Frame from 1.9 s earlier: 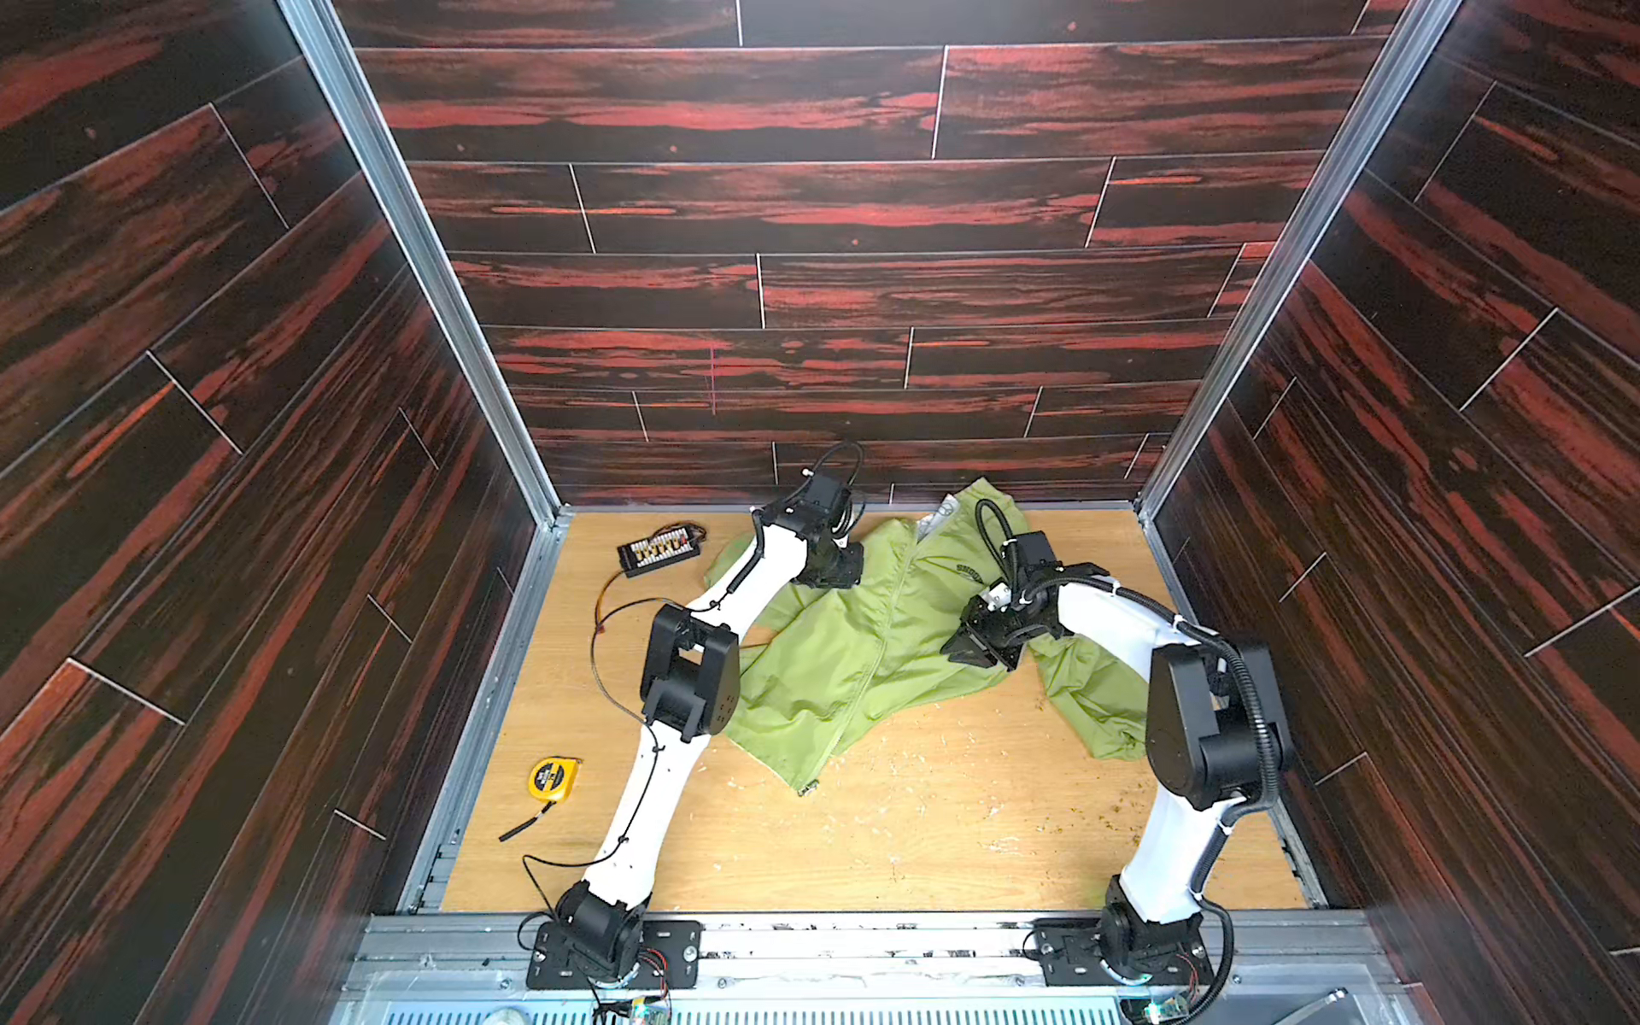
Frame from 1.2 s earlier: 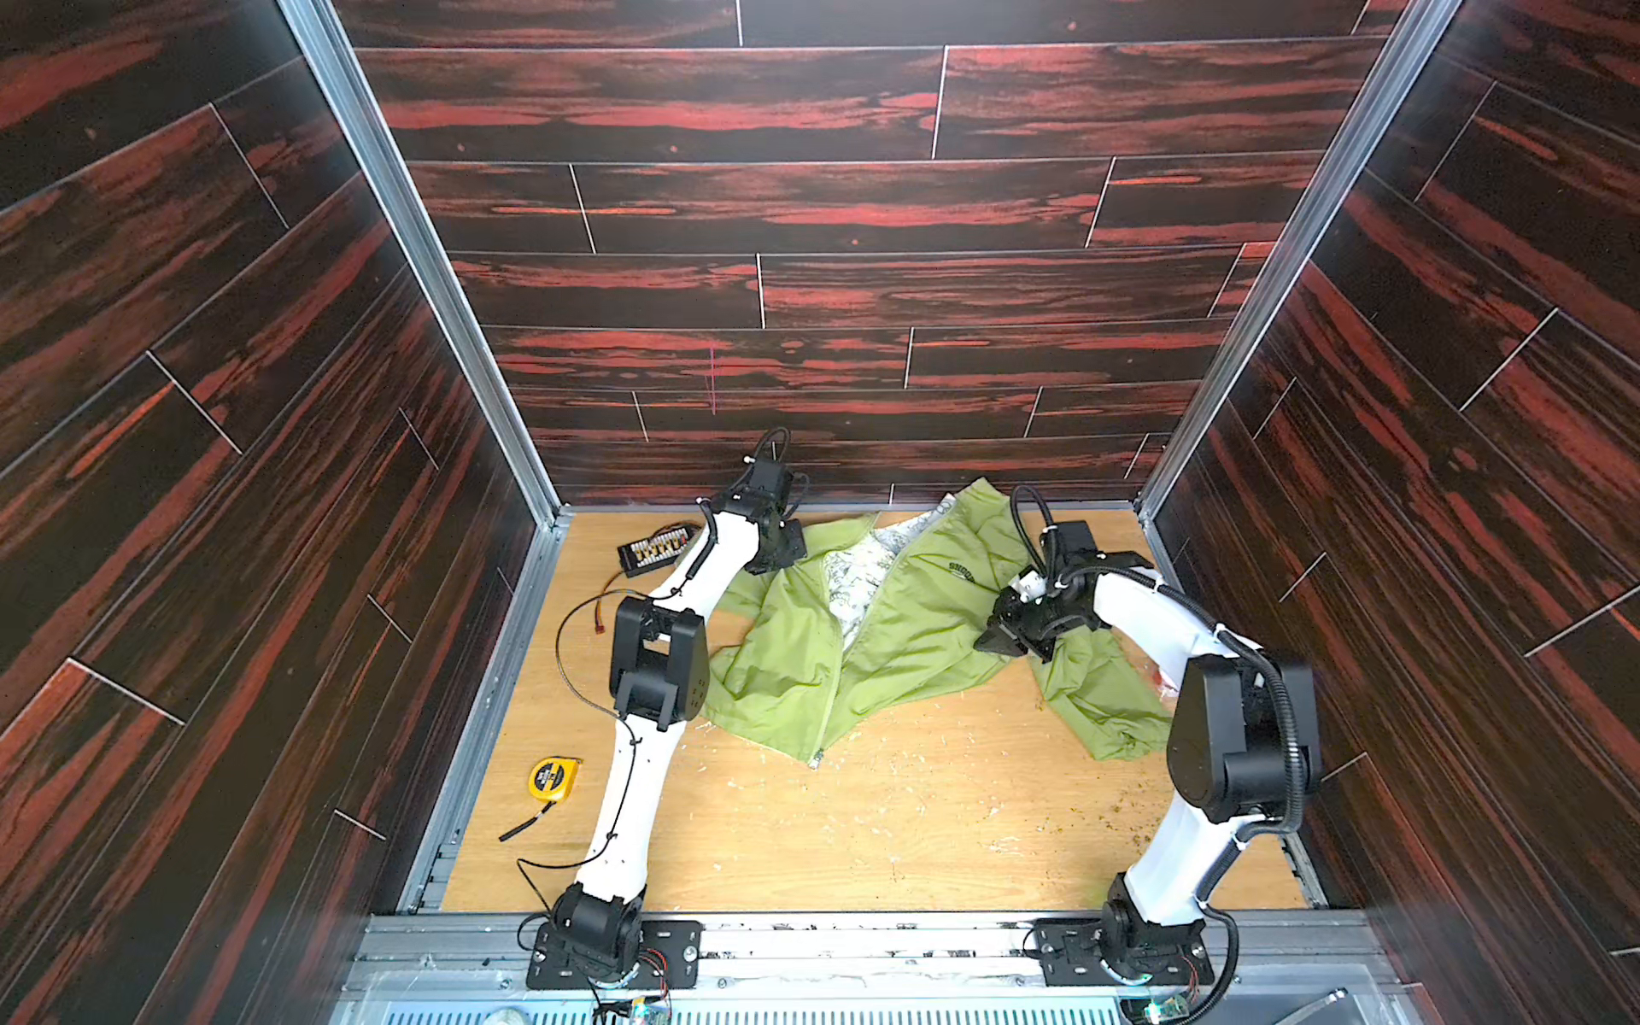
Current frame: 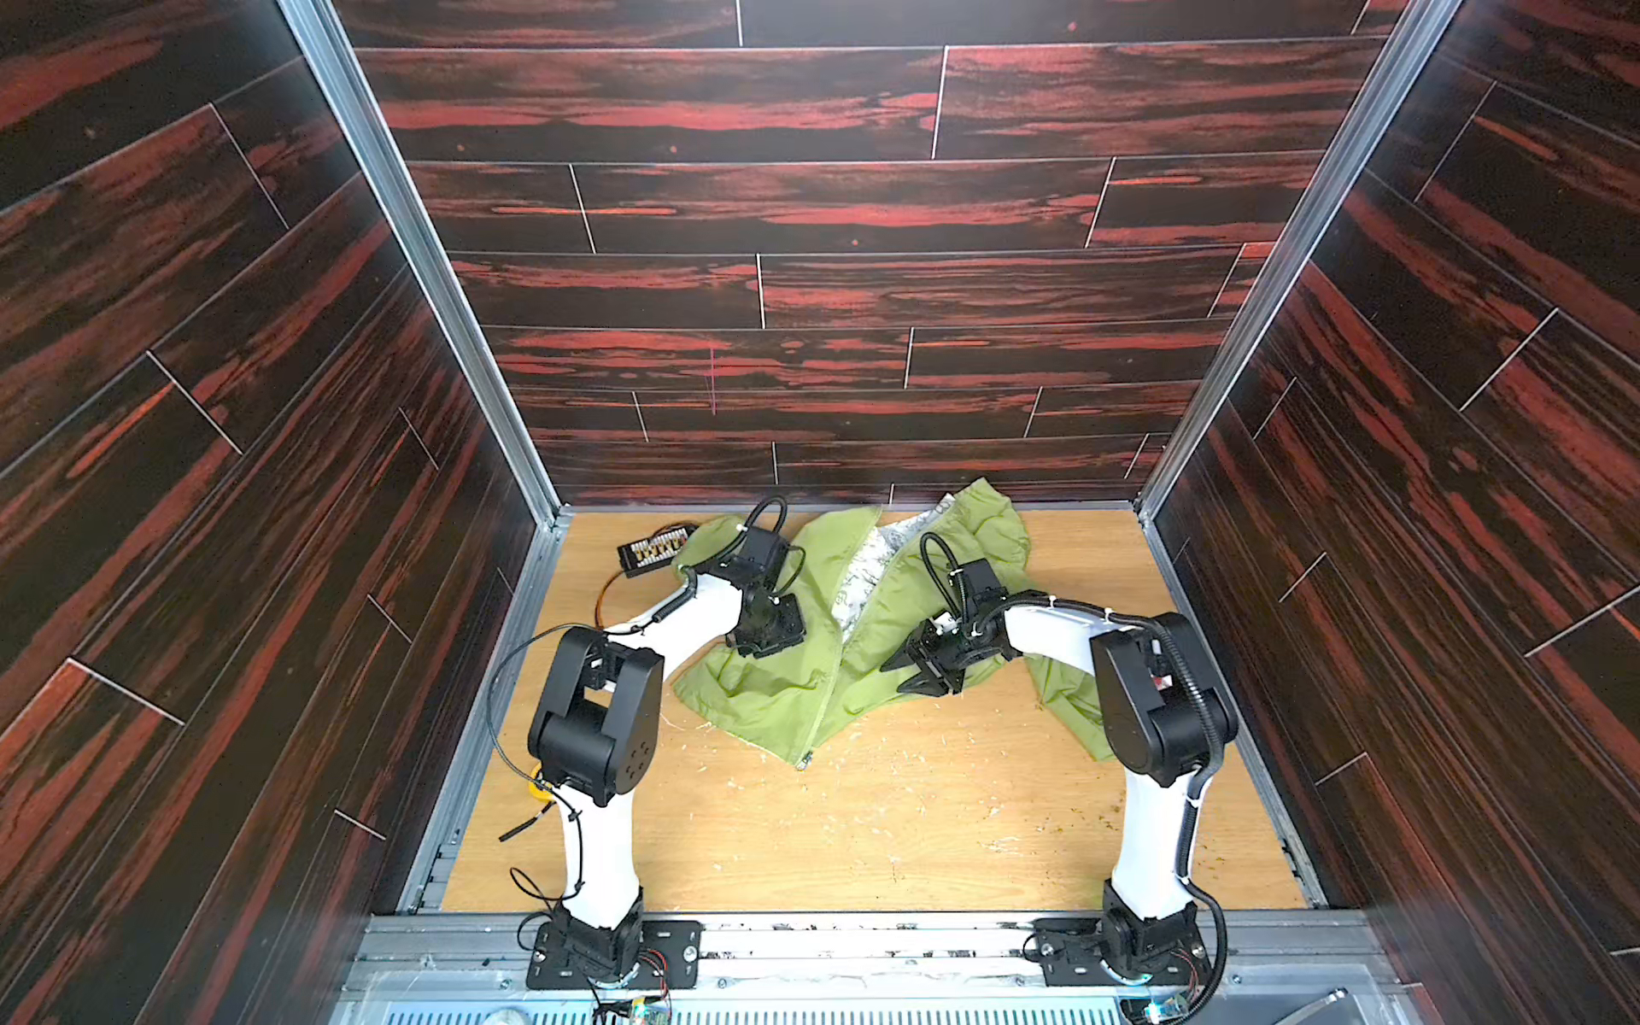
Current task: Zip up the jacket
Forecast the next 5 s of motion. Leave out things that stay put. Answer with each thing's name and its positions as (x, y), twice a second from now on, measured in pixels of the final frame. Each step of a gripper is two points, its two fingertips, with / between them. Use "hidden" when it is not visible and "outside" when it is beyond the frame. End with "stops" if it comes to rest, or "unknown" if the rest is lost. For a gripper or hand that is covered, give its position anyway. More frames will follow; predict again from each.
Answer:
robot's left gripper: (782, 646)/(800, 639) (768, 649)/(781, 642) (765, 650)/(777, 642) (755, 643)/(781, 628) (838, 701)/(869, 689) (847, 734)/(875, 723) (865, 752)/(887, 745) (874, 760)/(886, 756) (891, 735)/(892, 735) (947, 644)/(948, 644) (977, 650)/(979, 649)
robot's right gripper: (882, 669)/(898, 689) (892, 681)/(892, 682) (933, 680)/(933, 681) (939, 699)/(939, 699) (927, 694)/(928, 695) (929, 698)/(929, 698) (935, 705)/(936, 705) (936, 708)/(936, 708) (942, 696)/(956, 715) (971, 683)/(987, 717) (979, 692)/(990, 716)

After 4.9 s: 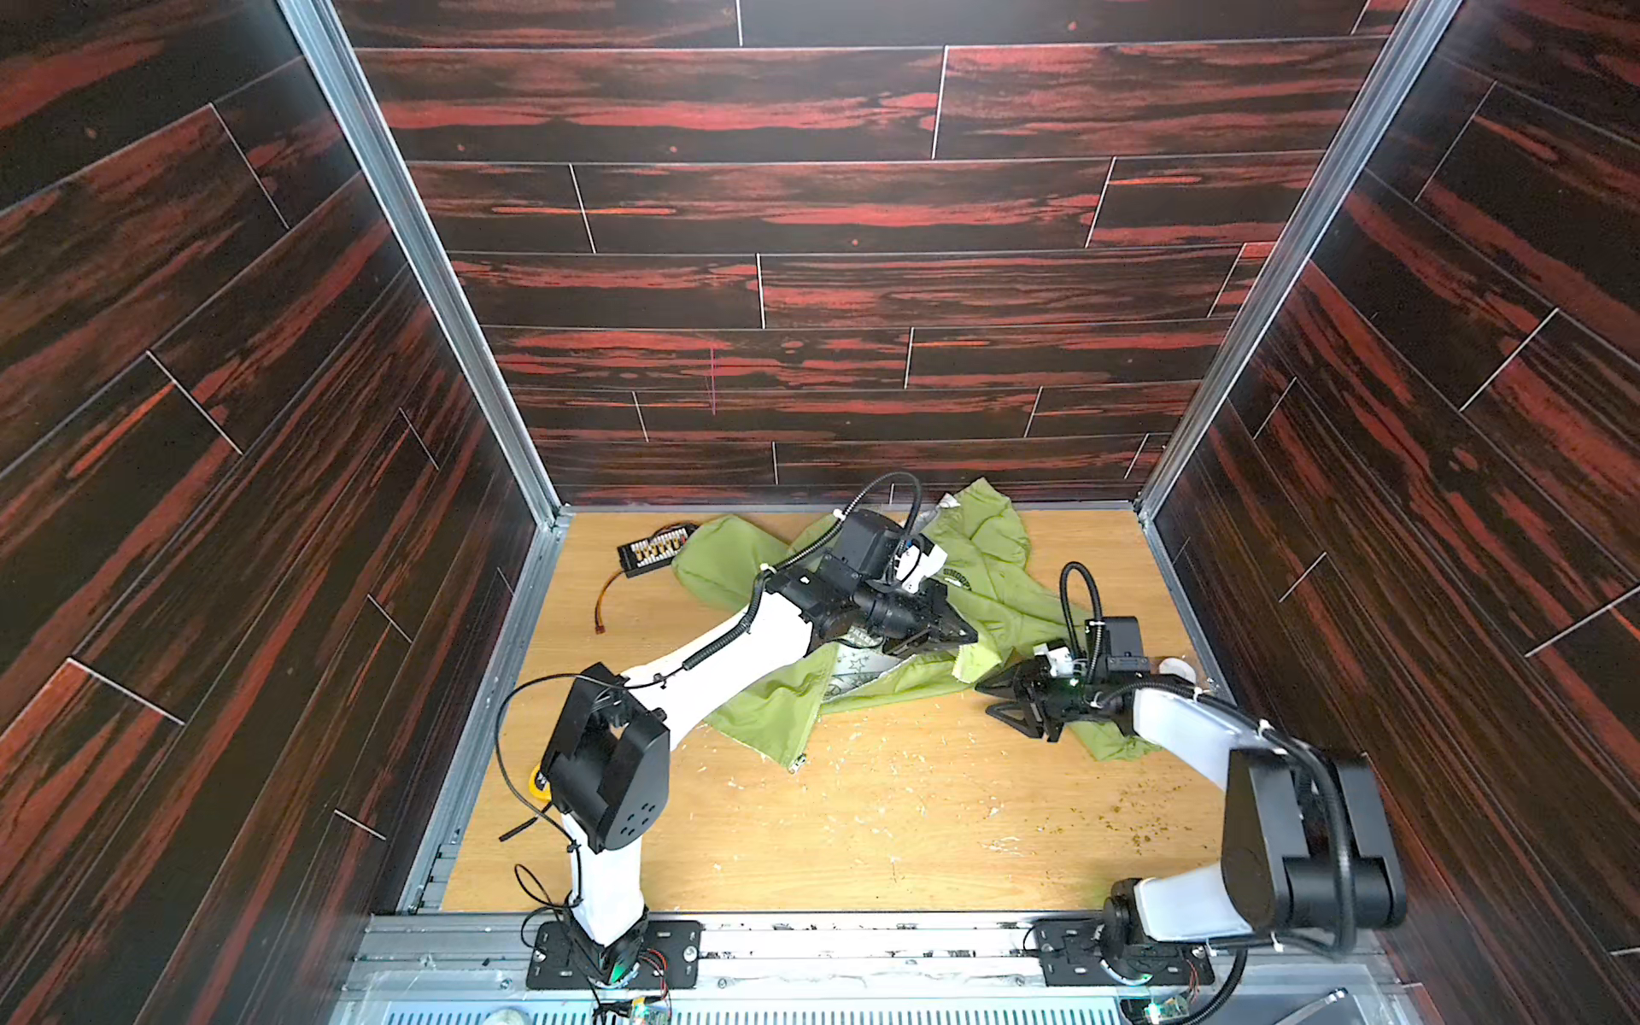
robot's left gripper: (976, 641)/(977, 640) (944, 704)/(946, 704) (951, 688)/(952, 687) (926, 735)/(926, 734) (887, 738)/(913, 713) (786, 744)/(810, 724) (782, 717)/(796, 704) (783, 718)/(791, 710) (786, 714)/(793, 707) (784, 716)/(795, 704) (777, 723)/(784, 716)
robot's right gripper: (977, 688)/(987, 709) (985, 696)/(991, 723) (981, 677)/(993, 727) (970, 630)/(981, 658) (904, 596)/(919, 617) (825, 657)/(845, 676) (813, 705)/(834, 723) (799, 722)/(821, 739) (792, 734)/(809, 747) (811, 706)/(828, 720) (811, 674)/(827, 688)

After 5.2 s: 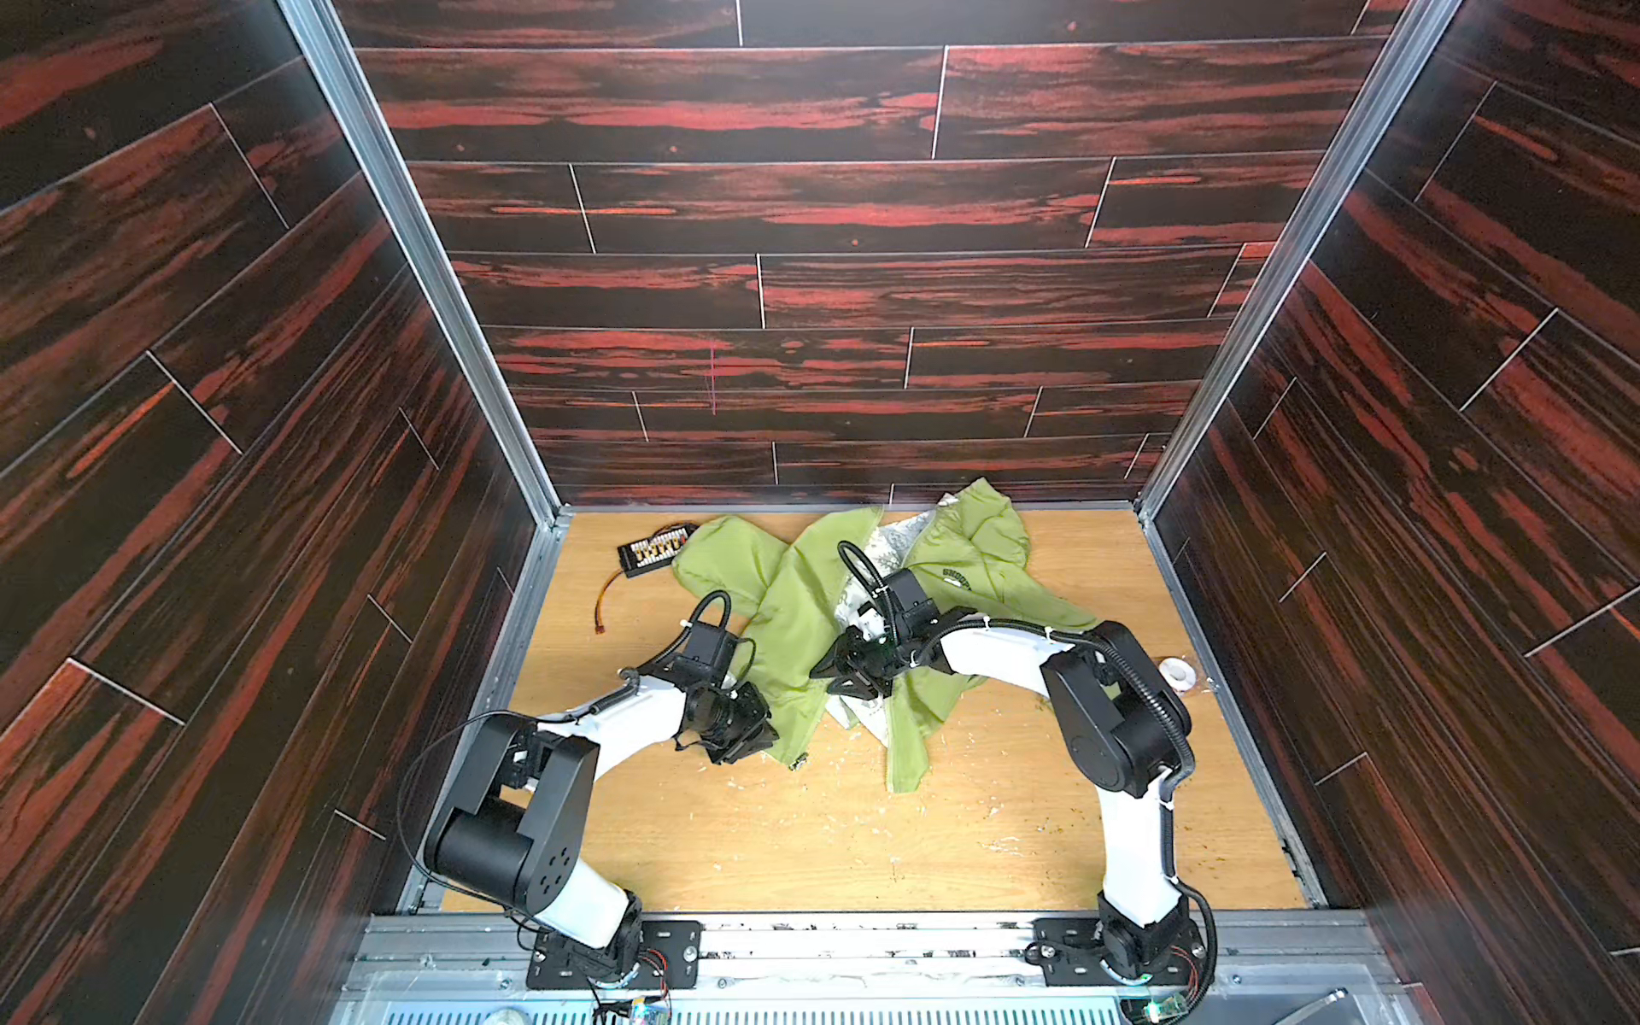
robot's right gripper: (812, 675)/(828, 689) (816, 684)/(835, 700) (802, 685)/(820, 701) (791, 714)/(807, 728) (793, 733)/(804, 743) (795, 717)/(809, 729) (808, 689)/(828, 703) (802, 694)/(821, 709) (802, 704)/(815, 718) stops

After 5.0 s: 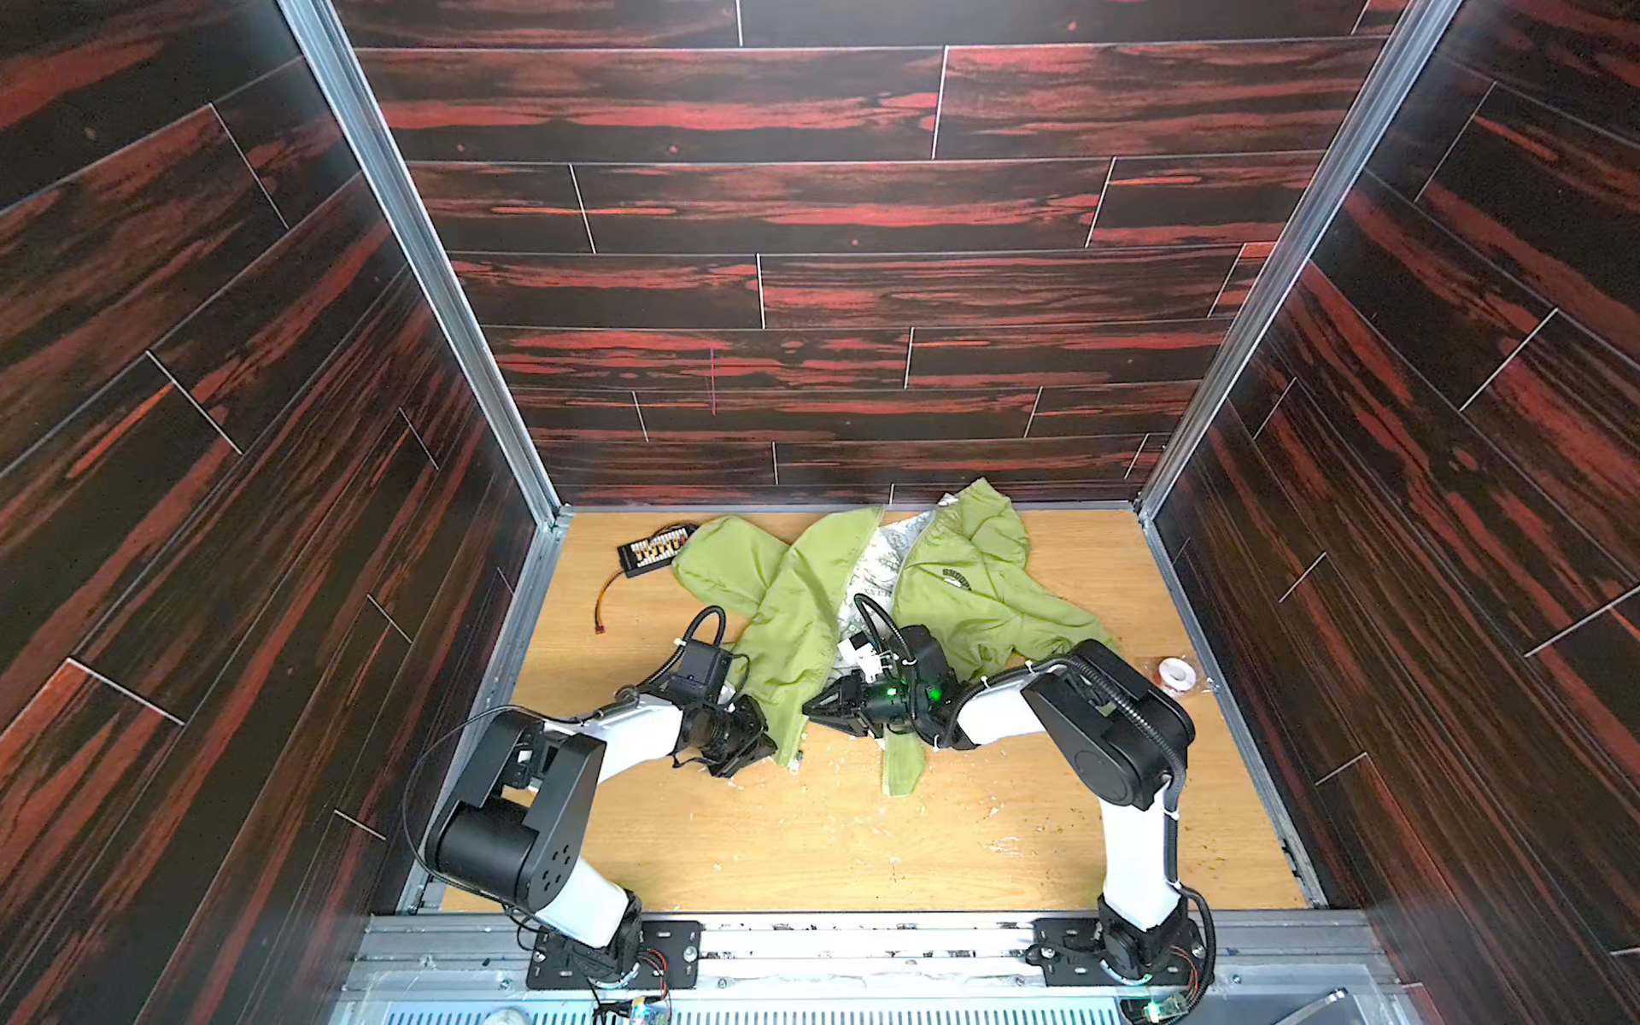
robot's left gripper: (774, 751)/(775, 750) (774, 752)/(775, 751) (773, 754)/(774, 754) (751, 730)/(767, 720) (785, 712)/(820, 713) (793, 720)/(828, 729) (809, 726)/(823, 730) (822, 729)/(824, 729) (839, 690)/(841, 690) (852, 682)/(854, 681) (851, 679)/(853, 679)
robot's right gripper: (804, 711)/(810, 717) (795, 721)/(800, 727) (791, 723)/(800, 730) (815, 704)/(828, 711) (860, 703)/(874, 713) (875, 706)/(889, 717) (876, 709)/(890, 719) (865, 701)/(882, 714) (851, 694)/(864, 705) (842, 681)/(849, 688) (825, 700)/(832, 706)

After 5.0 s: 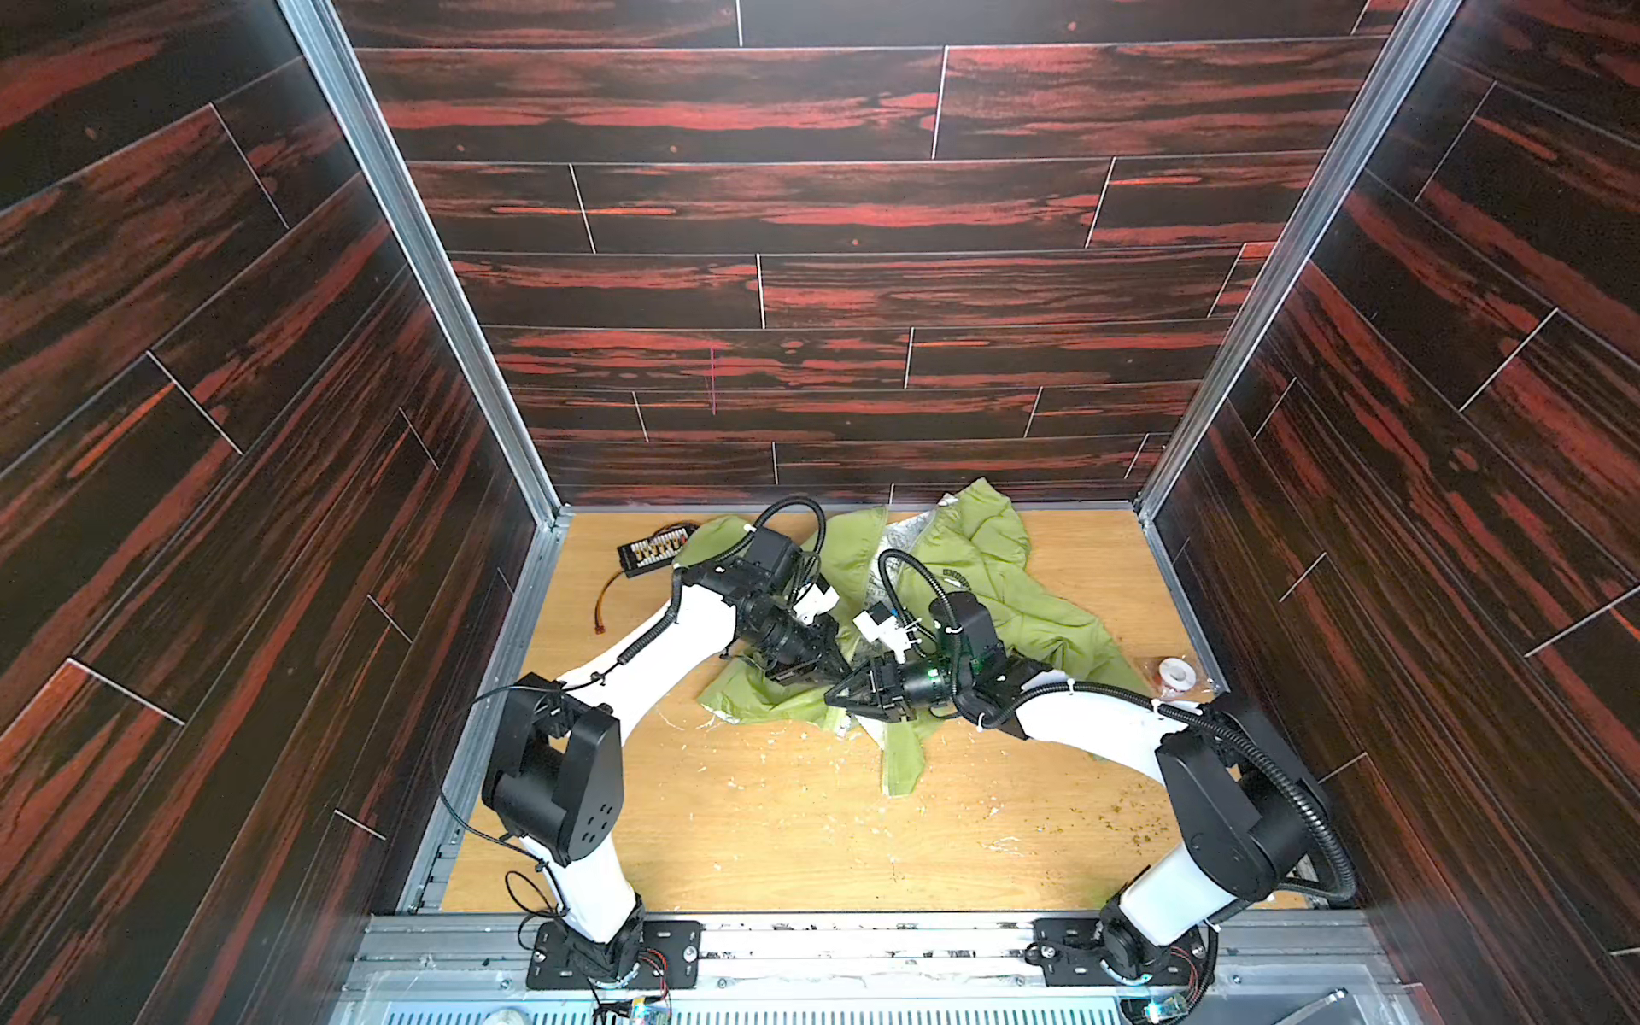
robot's left gripper: (851, 679)/(852, 679) (848, 677)/(852, 675) (769, 650)/(801, 627) (732, 675)/(765, 635) (775, 664)/(791, 620) (791, 642)/(799, 601) (803, 628)/(808, 601) (811, 626)/(813, 617) (815, 626)/(815, 622) (822, 635)/(824, 628) (826, 633)/(826, 632)
robot's right gripper: (826, 699)/(833, 705) (828, 701)/(830, 703) (817, 676)/(818, 676) (802, 636)/(802, 636) (800, 606)/(801, 607) (799, 608)/(800, 609) (806, 623)/(807, 625) (815, 619)/(816, 620) stops

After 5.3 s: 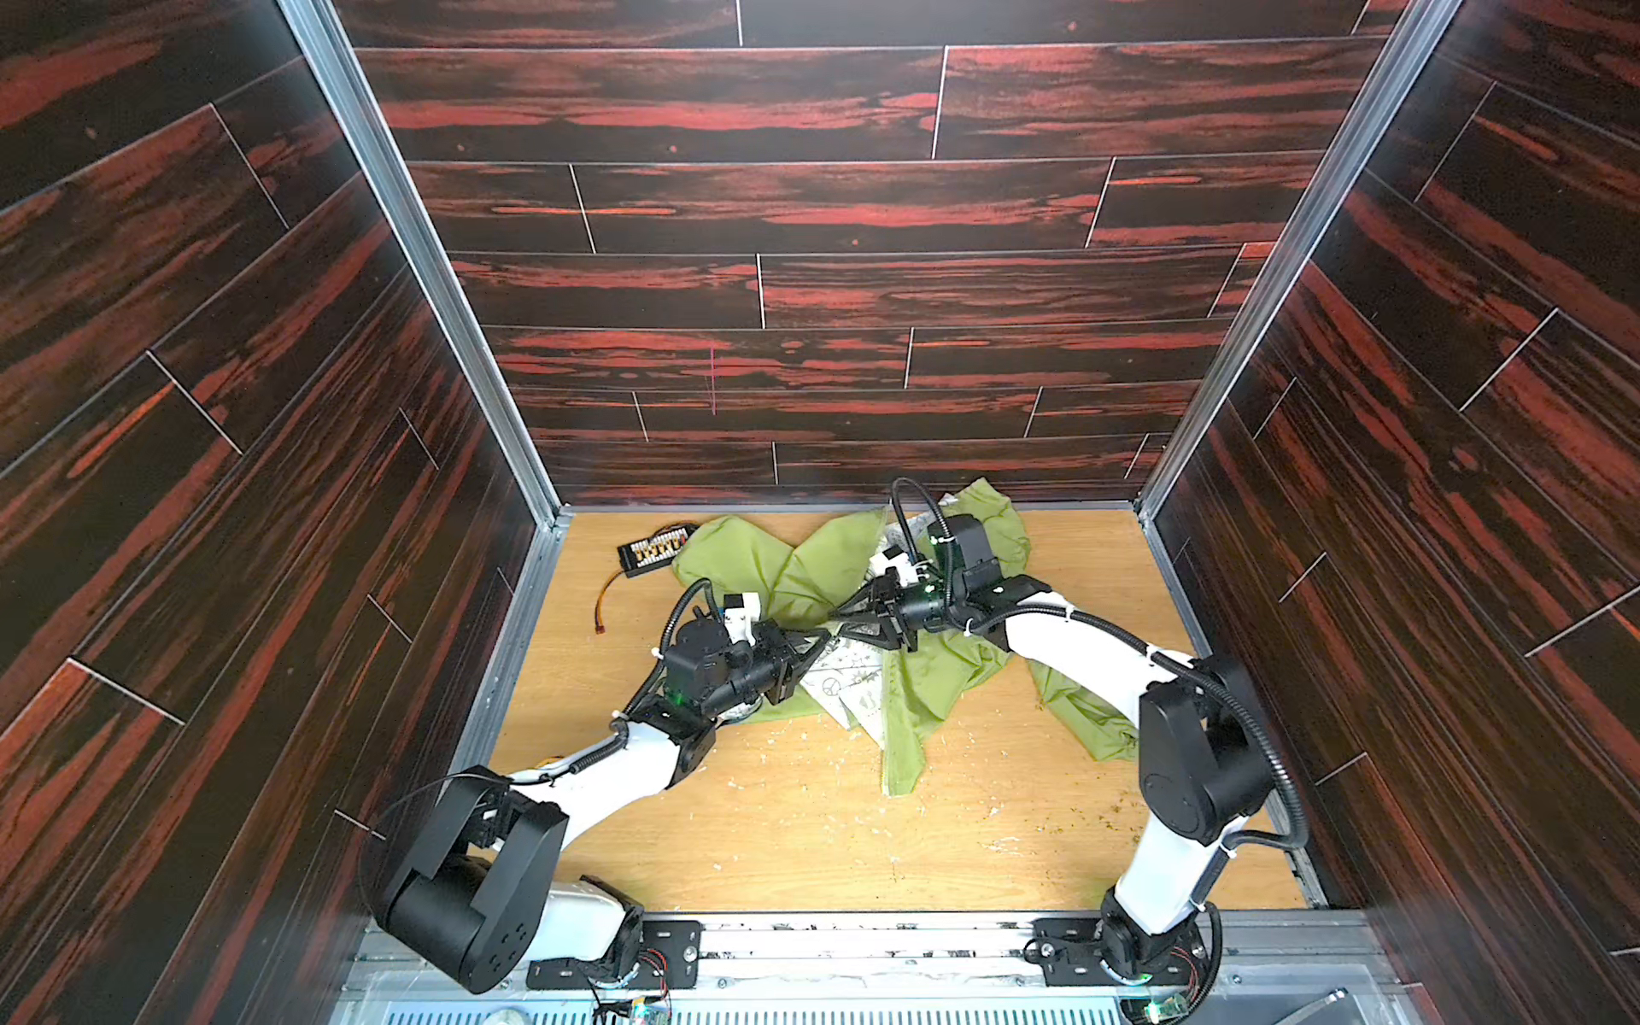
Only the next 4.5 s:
robot's left gripper: (828, 636)/(828, 635) (823, 646)/(824, 645) (825, 651)/(825, 650) (822, 656)/(823, 655) (820, 659)/(820, 658) (821, 656)/(821, 654) (820, 659)/(820, 658) (836, 636)/(837, 635) (855, 640)/(856, 639) (877, 654)/(878, 653)
robot's right gripper: (830, 615)/(839, 630) (899, 681)/(920, 696) (909, 780)/(935, 794) (889, 788)/(910, 800) (893, 779)/(918, 793) (879, 774)/(898, 785) (889, 781)/(890, 782) (979, 627)/(979, 628) (964, 649)/(965, 649) (943, 699)/(943, 700)

